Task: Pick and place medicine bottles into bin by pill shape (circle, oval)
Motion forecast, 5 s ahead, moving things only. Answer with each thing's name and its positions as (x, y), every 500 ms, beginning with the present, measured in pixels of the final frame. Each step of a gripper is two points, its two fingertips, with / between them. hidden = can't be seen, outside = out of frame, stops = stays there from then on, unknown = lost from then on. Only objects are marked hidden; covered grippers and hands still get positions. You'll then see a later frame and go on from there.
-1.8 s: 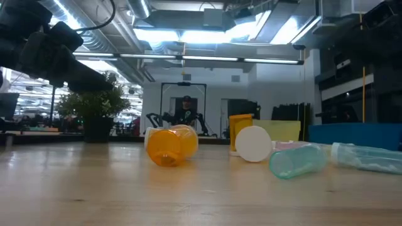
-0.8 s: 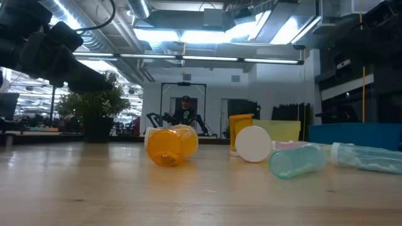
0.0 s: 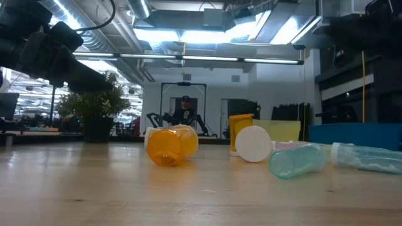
robot's left gripper: (113, 88)/(106, 81) (113, 88)/(106, 81) (113, 88)/(106, 81) (113, 88)/(106, 82) (115, 86)/(111, 80) (114, 87)/(111, 82) (115, 87)/(111, 81) (117, 78)/(115, 70) (118, 74)/(116, 66) stops
robot's right gripper: (336, 21)/(330, 26) (331, 7)/(326, 14) outside (286, 12)/(284, 19) (282, 44)/(281, 49) (275, 45)/(274, 50) (287, 76)/(287, 80) (286, 87)/(285, 90) (272, 75)/(272, 80) (265, 67)/(264, 71) (265, 67)/(264, 71)

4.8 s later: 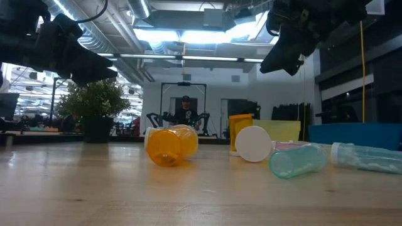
pale yellow pill bottle: (323, 150) (323, 150) (323, 150) (323, 150) (323, 150) (323, 150) (323, 150) (323, 150) (322, 150) (308, 142) (275, 113)
robot's left gripper: (118, 75)/(114, 66) (118, 75)/(114, 66) (118, 75)/(114, 66) (120, 72)/(117, 62) (129, 55)/(127, 44) (149, 51)/(151, 41) (152, 69)/(155, 58) (153, 64)/(157, 51) stops
robot's right gripper: (265, 67)/(264, 71) (267, 69)/(266, 73) (283, 91)/(283, 94) (279, 88)/(281, 93) (279, 87)/(280, 93) (279, 87)/(280, 93) (306, 107)/(307, 113) (318, 127)/(318, 133) (316, 154)/(313, 155) (308, 159)/(308, 159) (264, 113)/(266, 112)

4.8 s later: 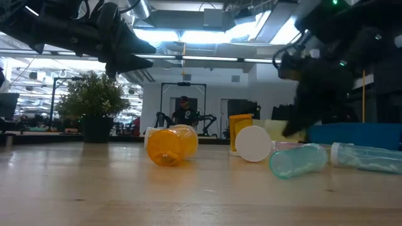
pale yellow pill bottle: (286, 130) (259, 87) (261, 104) hidden hidden hidden hidden hidden hidden hidden hidden
pale yellow pill bottle: (327, 153) (327, 153) (327, 153) (327, 153) (327, 153) (327, 153) (327, 153) (327, 153) (317, 151) (306, 150) (291, 135)
robot's left gripper: (153, 64)/(157, 52) (153, 65)/(156, 57) stops
robot's right gripper: (285, 136)/(285, 137) (258, 90)/(262, 88) (259, 106)/(265, 107) (258, 108)/(266, 110) (258, 109)/(264, 110) (306, 126)/(310, 128) (326, 130)/(328, 133) (333, 154)/(334, 155) (315, 154)/(317, 153) (306, 158)/(310, 156) (298, 155)/(303, 154)

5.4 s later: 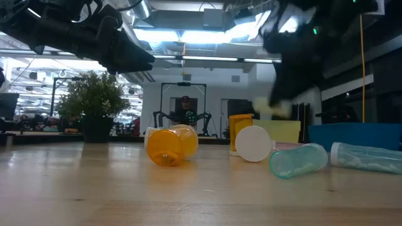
pale yellow pill bottle: (272, 107) (268, 107) (263, 107) (261, 115) hidden hidden hidden hidden hidden hidden hidden
white-capped pill bottle: (253, 144) (253, 144) (253, 144) (253, 144) (253, 144) (253, 144) (253, 144) (253, 144) (253, 144) (245, 144) (242, 144)
robot's right gripper: (272, 107)/(277, 109) (262, 88)/(268, 88) (262, 106)/(269, 106) (257, 104)/(264, 104) (255, 103)/(266, 104) (252, 95)/(262, 96) (285, 91)/(286, 100) (303, 117)/(301, 123) (308, 152)/(306, 153) (304, 168)/(302, 166) (301, 167)/(300, 166)

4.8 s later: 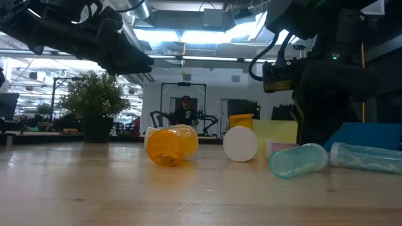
pink pill bottle: (285, 150) (291, 144) (278, 94) (269, 99) (264, 97) hidden hidden hidden hidden hidden hidden
orange pill bottle: (167, 140) (167, 140) (167, 140) (167, 140) (167, 140) (167, 140) (167, 140) (167, 140) (167, 140) (167, 140) (176, 140)
robot's left gripper: (152, 69)/(155, 63) (152, 69)/(155, 63) (151, 71)/(154, 65) (151, 71)/(154, 65) (151, 74)/(153, 69) (151, 74)/(153, 69) (151, 74)/(153, 69) (149, 80)/(152, 72) (152, 108)/(160, 111) (140, 121)/(151, 126) (152, 126)/(163, 127)
robot's right gripper: (302, 168)/(300, 166) (313, 157)/(312, 155) (287, 103)/(290, 100) (273, 104)/(279, 103) (266, 102)/(272, 101) (263, 102)/(273, 101) (263, 102)/(274, 101) (263, 102)/(274, 101) (255, 95)/(265, 95) stops

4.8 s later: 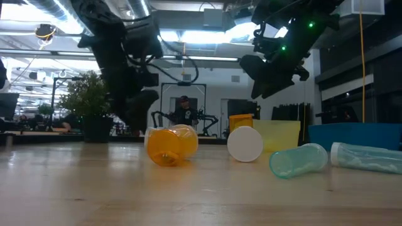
orange pill bottle: (167, 140) (190, 141) (194, 141) (220, 142) (244, 142) (266, 143) (277, 143) (282, 142) (289, 142) (278, 141) (278, 141)
amber pill bottle: (241, 134) (241, 134) (241, 134) (254, 135) (271, 135) (292, 134) (315, 134) (339, 135) (375, 137) (383, 138) (383, 138)
white-capped pill bottle: (245, 144) (245, 144) (245, 144) (245, 144) (246, 144) (246, 144) (267, 144) (300, 145) (336, 146) stops
teal pill bottle: (369, 158) (369, 158) (369, 158) (369, 158) (369, 158) (369, 158) (372, 158) (376, 158) (384, 158) stops
robot's left gripper: (136, 128)/(147, 132) (164, 130)/(175, 129) (168, 125)/(176, 125) (188, 140)/(195, 140) (253, 131)/(263, 128) (214, 116)/(221, 118) (142, 119)/(135, 118) (177, 160)/(180, 157) (285, 147)/(302, 149) (258, 97)/(267, 95) (162, 80)/(154, 79)
robot's right gripper: (255, 95)/(265, 95) (254, 96)/(264, 95) (254, 88)/(263, 87) (265, 43)/(273, 46) (268, 40)/(276, 42) (276, 21)/(284, 23) (301, 16)/(310, 16) (300, 22)/(309, 22) (298, 23)/(307, 24) (301, 27)/(309, 28) (313, 51)/(319, 57)

